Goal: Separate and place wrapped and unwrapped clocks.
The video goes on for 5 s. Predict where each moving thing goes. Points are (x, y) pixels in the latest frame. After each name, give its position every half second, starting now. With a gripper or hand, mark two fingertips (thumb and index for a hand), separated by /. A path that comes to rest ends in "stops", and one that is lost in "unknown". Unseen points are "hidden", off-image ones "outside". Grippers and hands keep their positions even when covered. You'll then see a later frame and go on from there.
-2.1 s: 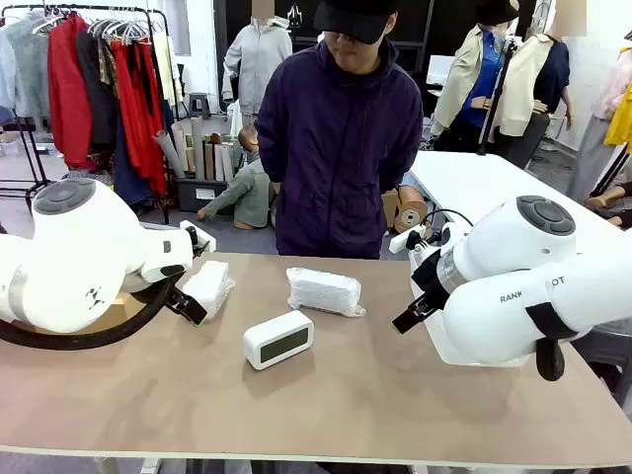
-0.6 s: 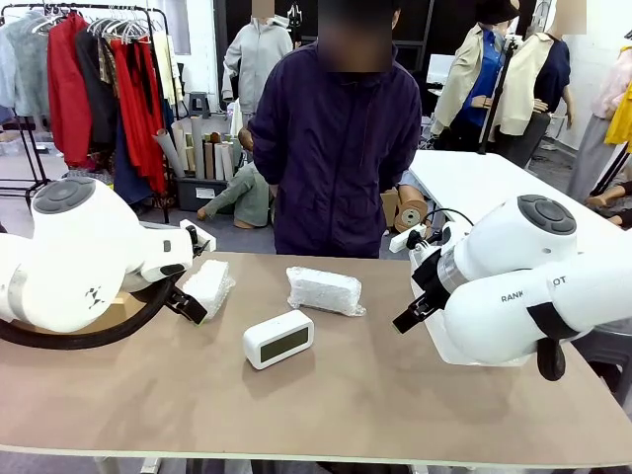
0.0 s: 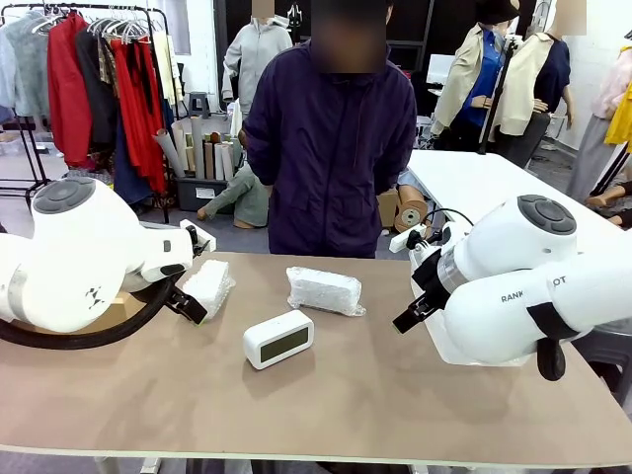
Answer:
robot's left gripper: (201, 322)/(168, 301) (203, 335)/(174, 311) (202, 316)/(187, 290) (185, 285)/(191, 256) (186, 274)/(194, 244) (185, 273)/(194, 244) (183, 241)/(195, 213) (164, 228)/(181, 203) (152, 227)/(167, 205) stops
robot's right gripper: (428, 305)/(398, 327) (415, 316)/(386, 338) (399, 305)/(382, 331) (382, 271)/(380, 300) (378, 255)/(378, 285) (376, 255)/(378, 285) (376, 216)/(384, 245) (390, 190)/(396, 215) (402, 191)/(408, 214) (406, 194)/(413, 217) (407, 195)/(414, 218)

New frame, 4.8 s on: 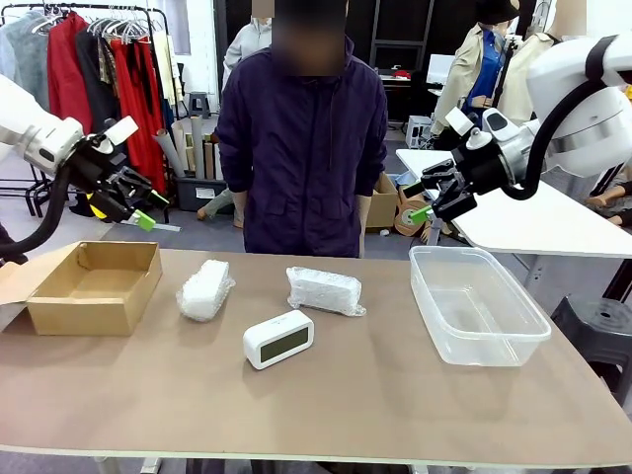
hand on the right: outside outside (324, 209)/(325, 220) (305, 259)/(306, 286) (309, 244)/(309, 274) (309, 242)/(311, 274) (310, 239)/(312, 270) (310, 238)/(312, 269) (309, 237)/(312, 269) (308, 239)/(310, 269) (307, 241)/(305, 272)
robot's right gripper: (407, 195)/(413, 218) (407, 195)/(413, 218) (407, 195)/(413, 218) (407, 195)/(413, 218) (407, 195)/(413, 218) (407, 195)/(413, 218) (407, 195)/(413, 218) (393, 200)/(399, 222) (354, 223)/(355, 246) (333, 263)/(338, 290) (329, 269)/(337, 297)

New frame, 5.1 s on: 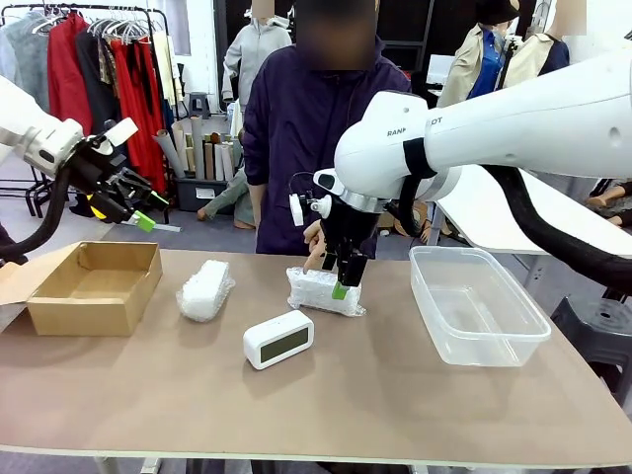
white digital clock: (278, 340) (278, 340) (278, 340) (278, 340) (278, 340) (278, 340) (280, 341) (281, 337) (278, 314) (274, 275) (267, 232)
robot's right gripper: (329, 269)/(337, 297) (322, 272)/(332, 300) (294, 290)/(312, 321) (284, 299)/(303, 330) (276, 309)/(296, 338) (275, 321)/(296, 349) (276, 332)/(296, 354) (280, 335)/(292, 349) (275, 309)/(287, 324) (274, 269)/(282, 285) (267, 226)/(272, 244)

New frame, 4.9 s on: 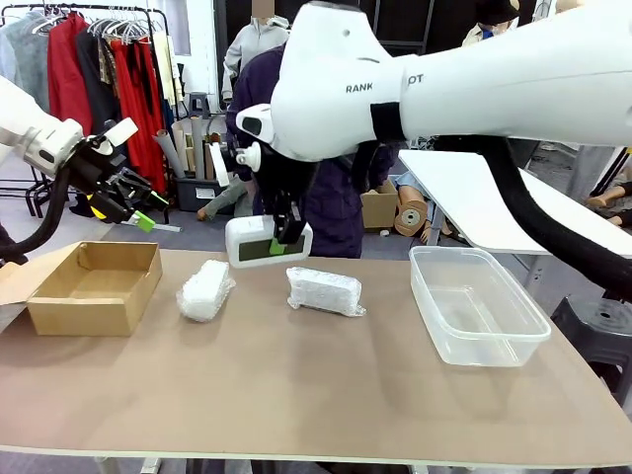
white digital clock: (269, 241) (261, 198) (262, 194) (279, 182) (296, 170) (324, 157) (397, 142) (444, 133) (453, 131) (471, 147) (488, 163)
robot's right gripper: (269, 234)/(275, 252) (262, 192)/(266, 212) (263, 186)/(267, 206) (263, 186)/(266, 206) (270, 182)/(273, 202) (326, 155)/(324, 172) (410, 155)/(405, 170) (462, 125)/(450, 137) (460, 130)/(448, 143) (460, 131)/(448, 143) (487, 163)/(473, 171)

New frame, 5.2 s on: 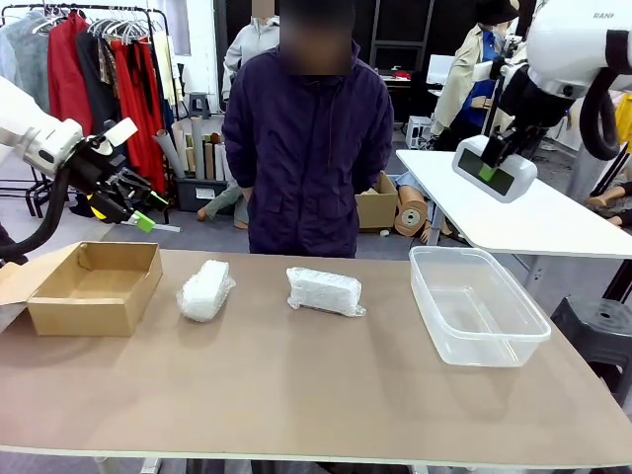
white digital clock: (495, 169) (504, 204) (502, 231) (502, 233) (492, 258) (477, 274) (472, 283) (474, 293) (476, 301) (478, 306) (479, 308)
robot's right gripper: (501, 168)/(485, 175) (513, 202)/(495, 205) (513, 232)/(492, 234) (513, 234)/(491, 236) (504, 268)/(483, 268) (487, 273)/(467, 272) (481, 287)/(462, 286) (484, 302)/(465, 300) (487, 306)/(467, 304) (491, 311)/(465, 309) (497, 310)/(460, 307)

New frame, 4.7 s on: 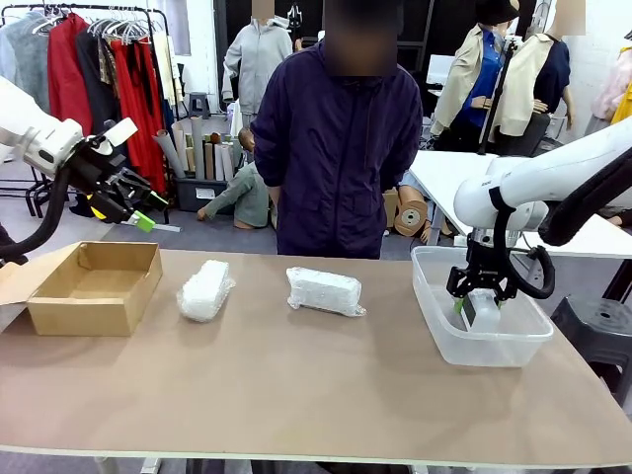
robot's right gripper: (494, 312)/(462, 310) (497, 306)/(459, 304) (495, 292)/(457, 291) (495, 295)/(458, 294) (493, 277)/(463, 284) (474, 242)/(470, 257) (460, 210)/(475, 229) (450, 189)/(465, 207) (455, 180)/(468, 196) stops

